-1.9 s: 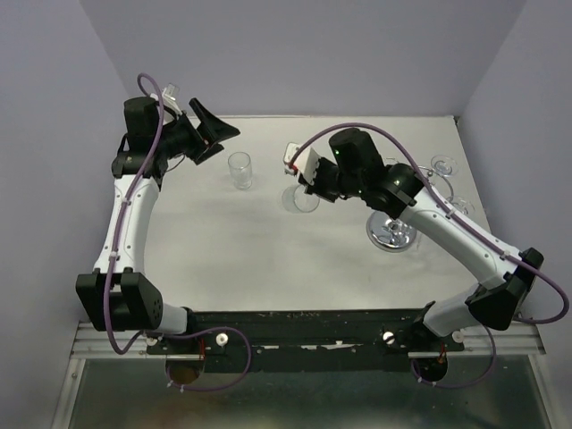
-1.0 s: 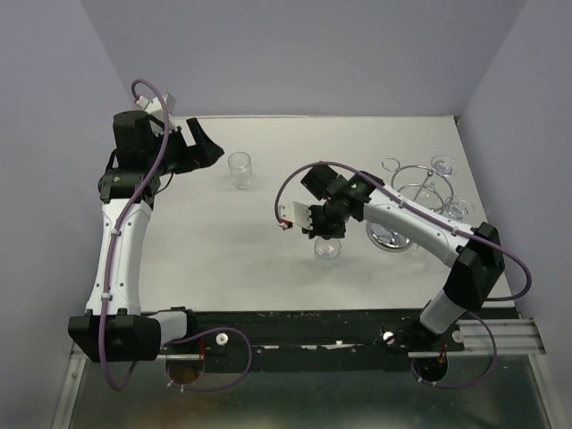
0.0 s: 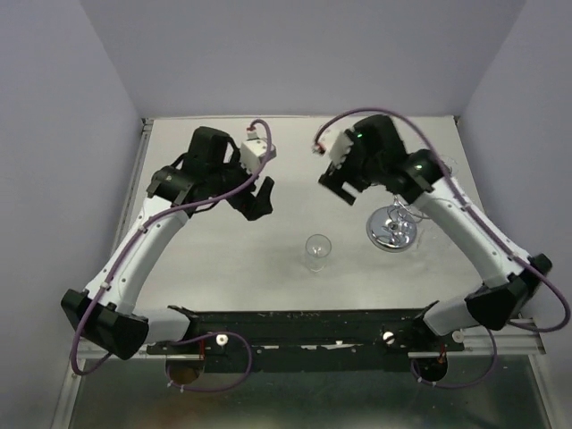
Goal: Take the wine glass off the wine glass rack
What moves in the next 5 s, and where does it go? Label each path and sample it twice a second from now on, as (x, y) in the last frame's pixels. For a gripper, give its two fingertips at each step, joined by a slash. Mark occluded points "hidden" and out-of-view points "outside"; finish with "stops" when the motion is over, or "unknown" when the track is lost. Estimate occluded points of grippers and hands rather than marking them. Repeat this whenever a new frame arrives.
clear short wine glass: (317, 253) (317, 253) (314, 239) (311, 225) (301, 208) (282, 187) (265, 171) stops
robot's left gripper: (255, 190)/(273, 210) (312, 225)/(316, 237) (320, 238)/(322, 243) (320, 237)/(320, 237) (294, 173)/(294, 173) (275, 165)/(275, 165) (259, 161)/(259, 161) (255, 159)/(256, 160) (249, 148)/(260, 156) (243, 131)/(263, 145) (279, 138)/(301, 155)
robot's right gripper: (335, 190)/(350, 161) (408, 126)/(445, 117) (418, 132)/(455, 124) (420, 131)/(457, 125) (419, 136)/(456, 129) (419, 153)/(453, 144) (418, 157)/(452, 149) (417, 155)/(451, 146) (415, 155)/(448, 146) (414, 156)/(447, 147) (425, 158)/(460, 151)

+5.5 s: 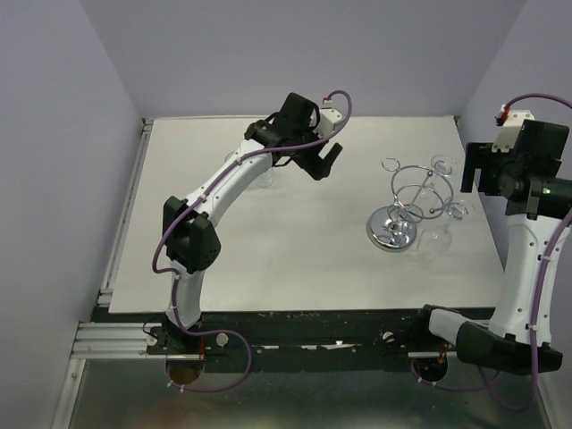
robot's left gripper: (309, 155)/(328, 174) (311, 164)/(331, 180) (313, 169)/(333, 183) (312, 173)/(332, 186) stops
robot's right gripper: (467, 179)/(505, 180) (467, 164)/(505, 165) (451, 188)/(485, 183) (439, 201)/(470, 194) (440, 208)/(474, 201) (439, 210)/(472, 204) (440, 212)/(472, 206) (441, 211)/(469, 207) (446, 204)/(473, 200) (447, 203)/(474, 197) (455, 205)/(485, 200)

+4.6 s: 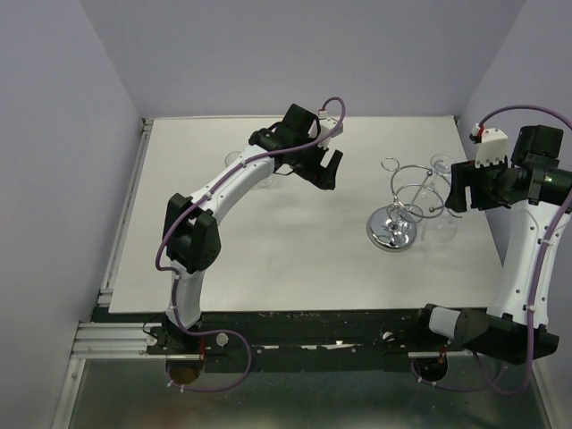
clear long-stemmed wine glass: (445, 226) (450, 229) (449, 234) (434, 232) (405, 232) (376, 231) (353, 227) (330, 224) (312, 234) (308, 236) (309, 240)
robot's left gripper: (314, 174)/(334, 187) (315, 175)/(335, 188) (318, 177)/(338, 191) (318, 177)/(338, 191) (318, 178)/(338, 191) (298, 190)/(318, 202) (277, 189)/(295, 207) (287, 191)/(303, 209) (284, 223)/(299, 244) (274, 237)/(292, 255) (275, 243)/(293, 259)
robot's right gripper: (449, 203)/(476, 198) (456, 206)/(486, 200) (451, 217)/(480, 208) (437, 216)/(463, 204) (413, 219)/(433, 202) (382, 219)/(395, 199) (356, 209)/(367, 192) (333, 196)/(346, 186) (317, 201)/(330, 197) (309, 202)/(322, 202) (305, 203)/(318, 204)

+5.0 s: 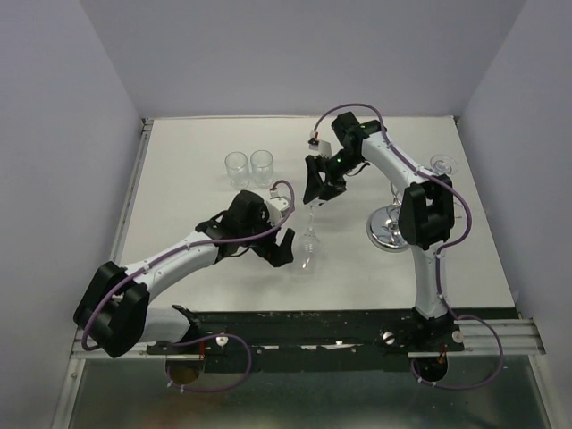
clear long-stemmed wine glass: (309, 240) (317, 235) (325, 230) (320, 221) (317, 219) (320, 219) (323, 220) (323, 222) (313, 222) (308, 219) (304, 213)
robot's left gripper: (276, 243)/(294, 260) (293, 240)/(313, 251) (297, 239)/(318, 250) (301, 224)/(323, 235) (301, 220)/(322, 234) (306, 223)/(325, 236) (308, 227)/(326, 240) (309, 232)/(325, 245) (306, 219)/(322, 234) (300, 216)/(314, 235) (301, 204)/(314, 225)
robot's right gripper: (305, 202)/(318, 203) (311, 200)/(328, 201) (314, 192)/(332, 193) (317, 182)/(335, 183) (316, 184)/(335, 185) (316, 184)/(334, 185) (315, 182)/(337, 183) (315, 182)/(338, 182) (320, 168)/(343, 166) (329, 154)/(354, 149) (343, 140)/(369, 133)

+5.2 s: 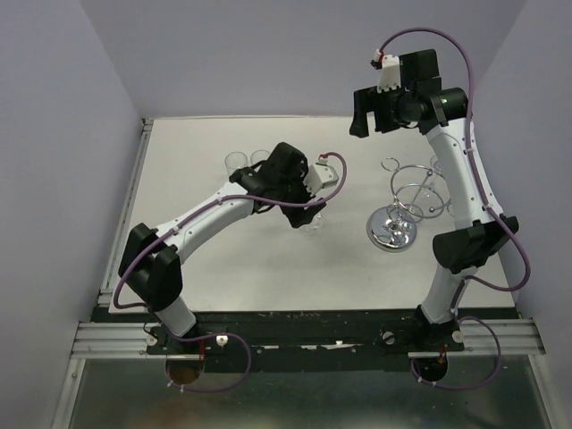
clear long-stemmed wine glass: (302, 210) (284, 216) (263, 205) (243, 193) (236, 186) (238, 183) (238, 183) (234, 182) (229, 178) stops
robot's left gripper: (300, 199)/(311, 221) (283, 205)/(292, 228) (242, 189)/(255, 209) (235, 182)/(251, 200) (231, 177)/(249, 193) (232, 174)/(251, 188) (232, 174)/(252, 187) (222, 166)/(246, 182) (208, 129)/(235, 147) (253, 159)/(275, 181) (327, 189)/(339, 220)
robot's right gripper: (350, 132)/(377, 124) (350, 131)/(378, 123) (350, 131)/(377, 123) (350, 132)/(377, 123) (350, 134)/(377, 125) (350, 134)/(377, 125) (350, 134)/(377, 125) (350, 134)/(377, 125) (353, 132)/(381, 123) (393, 119)/(425, 112) (467, 151)/(508, 153)

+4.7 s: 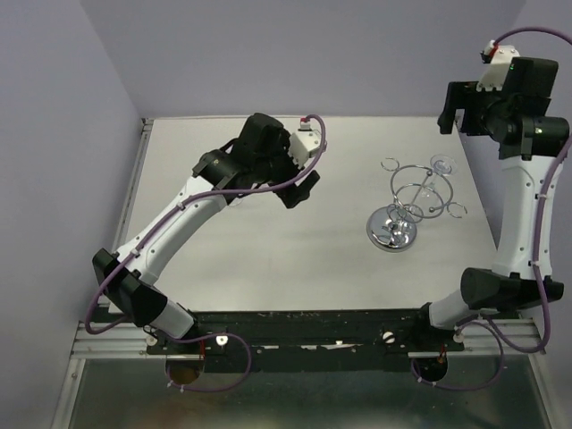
robot's left gripper: (291, 170)/(308, 196) (356, 198)/(366, 230) (371, 197)/(377, 230) (374, 189)/(382, 221) (361, 171)/(371, 202) (356, 169)/(369, 198) (349, 176)/(362, 206) (333, 171)/(348, 199) (320, 179)/(336, 204) stops
robot's right gripper: (438, 120)/(475, 118) (483, 183)/(523, 188) (472, 218)/(504, 216) (462, 217)/(491, 210) (453, 223)/(480, 216) (452, 222)/(479, 216) (455, 201)/(478, 193) (464, 205)/(484, 193) (458, 206)/(474, 193) (442, 207)/(458, 193) (441, 192)/(454, 182)

